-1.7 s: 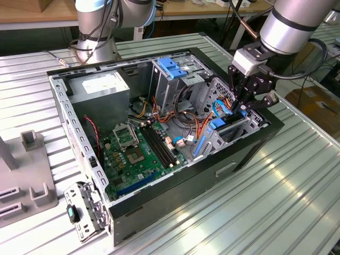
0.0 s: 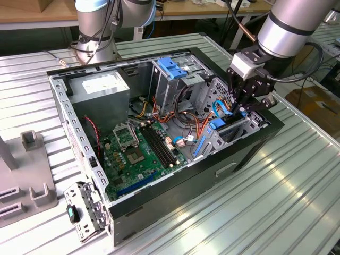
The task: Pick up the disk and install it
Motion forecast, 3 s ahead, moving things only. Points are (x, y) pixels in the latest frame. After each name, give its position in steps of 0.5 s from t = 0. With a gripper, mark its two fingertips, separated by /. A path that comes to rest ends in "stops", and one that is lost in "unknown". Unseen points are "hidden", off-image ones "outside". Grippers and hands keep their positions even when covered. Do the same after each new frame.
gripper: (234, 111)/(235, 113) (233, 111)/(235, 113) (233, 111)/(235, 113) (232, 109)/(237, 115) (234, 105)/(239, 111) (237, 99)/(243, 105) (238, 98)/(244, 104)

